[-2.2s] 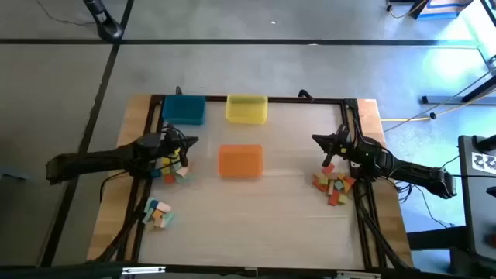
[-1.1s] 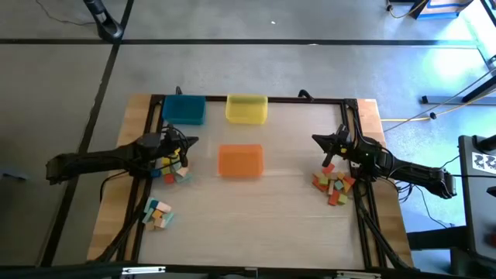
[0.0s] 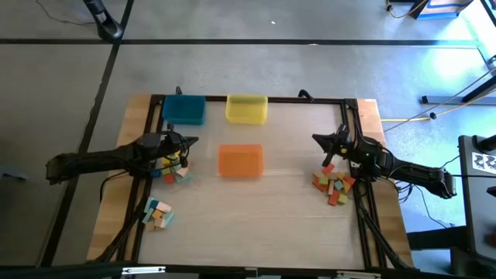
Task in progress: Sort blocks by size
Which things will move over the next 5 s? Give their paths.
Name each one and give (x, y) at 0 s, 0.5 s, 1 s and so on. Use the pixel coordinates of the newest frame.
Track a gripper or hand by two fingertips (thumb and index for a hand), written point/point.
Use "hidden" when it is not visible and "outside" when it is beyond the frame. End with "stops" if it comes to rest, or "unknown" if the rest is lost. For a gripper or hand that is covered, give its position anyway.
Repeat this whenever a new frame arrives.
green cube: (323, 181) (323, 181) (323, 181) (323, 181) hidden hidden hidden hidden hidden (274, 121) (265, 106)
robot's left gripper: (198, 139)/(198, 139) (196, 129)/(196, 129) (197, 137)/(197, 137) (197, 137)/(197, 137) (197, 136)/(197, 136) (197, 136)/(197, 137) (195, 134)/(195, 134) (195, 134)/(195, 134) (196, 133)/(196, 133) (211, 137)/(211, 137) (216, 141)/(216, 141)
robot's right gripper: (312, 136)/(312, 136) (316, 134)/(316, 134) (311, 145)/(311, 145) (314, 168)/(314, 168) (327, 181)/(328, 178) (325, 190)/(327, 177) (321, 190)/(323, 178) (321, 187)/(321, 181) (289, 171)/(289, 165) (272, 124)/(275, 118) (264, 104)/(268, 100)

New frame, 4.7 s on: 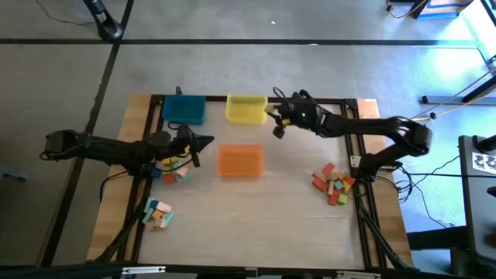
green cube: (270, 109) (262, 104) (258, 106) stops
red rectangular block: (320, 184) (320, 184) (320, 184) (320, 184) (320, 184) (320, 184) hidden hidden hidden hidden (310, 184)
robot's right gripper: (268, 113)/(271, 107) (261, 103)/(264, 99) (259, 106)/(262, 102) (260, 110)/(265, 101) (296, 148)/(298, 135) (322, 171)/(326, 159) (333, 178)/(339, 167) (330, 181)/(334, 171) (332, 180)/(334, 170) (332, 174)/(333, 170) (333, 174)/(333, 172)

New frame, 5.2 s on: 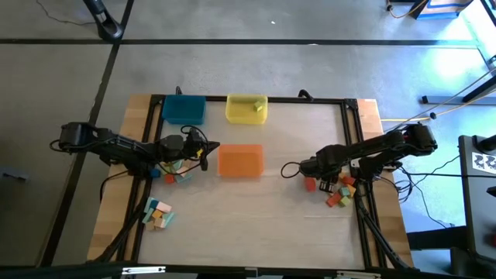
robot's right gripper: (330, 177)/(333, 169) (329, 177)/(333, 166) (329, 177)/(332, 171) (315, 168)/(316, 163) (272, 136)/(274, 130) (260, 110)/(262, 105) (260, 113)/(264, 105) (301, 149)/(304, 139) (330, 165)/(336, 156) (334, 174)/(341, 166) (338, 179)/(343, 170)

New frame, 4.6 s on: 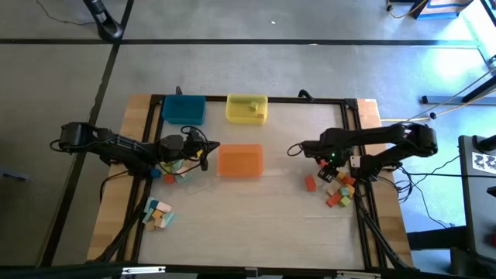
yellow-orange cube: (340, 175) (340, 174) (340, 172) (340, 171) hidden hidden (252, 104) (248, 114) stops
human hand: outside outside outside outside outside outside (282, 272)/(280, 259) (283, 272)/(284, 259) (288, 277)/(290, 267) outside outside
robot's right gripper: (335, 174)/(341, 166) (338, 179)/(343, 170) (337, 180)/(340, 174) (339, 174)/(341, 168) (299, 151)/(300, 145) (258, 112)/(260, 106) (253, 104)/(255, 98) (253, 106)/(255, 99) (268, 122)/(271, 108) (304, 158)/(308, 143) (314, 169)/(322, 156)

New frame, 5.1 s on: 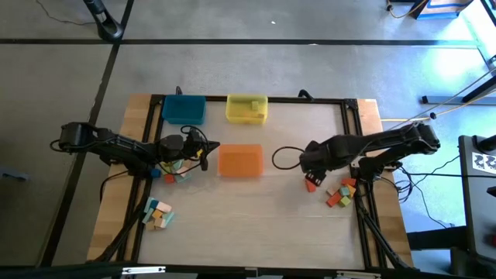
robot's left gripper: (220, 145)/(220, 145) (220, 145)/(220, 145) (220, 145)/(220, 145) (221, 144)/(221, 144) (230, 159)/(230, 159) (209, 149)/(211, 155) (194, 155)/(200, 162) (185, 157)/(192, 163) (184, 161)/(190, 167) (185, 159)/(189, 164) (201, 149)/(205, 153)
robot's right gripper: (317, 171)/(327, 160) (318, 181)/(328, 171) (314, 178)/(324, 169) (303, 175)/(311, 164) (285, 181)/(288, 167) (279, 180)/(281, 166) (277, 178)/(280, 164) stops

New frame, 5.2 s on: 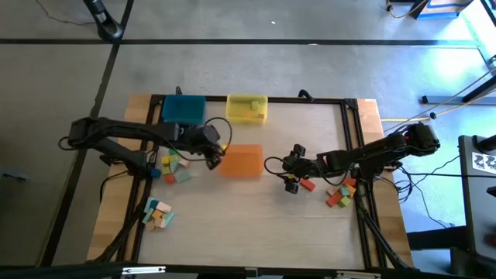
light teal rectangular block: (183, 177) (183, 177) (183, 177) (183, 177) (183, 177) hidden hidden hidden hidden (228, 167) (231, 153)
robot's left gripper: (217, 146)/(220, 151) (233, 149)/(236, 155) (234, 150)/(237, 158) (200, 145)/(206, 155) (176, 151)/(183, 159) (181, 170)/(185, 178) (182, 174)/(186, 182) (181, 175)/(184, 182) (187, 178)/(189, 183) (222, 169)/(223, 174) (232, 151)/(233, 156)

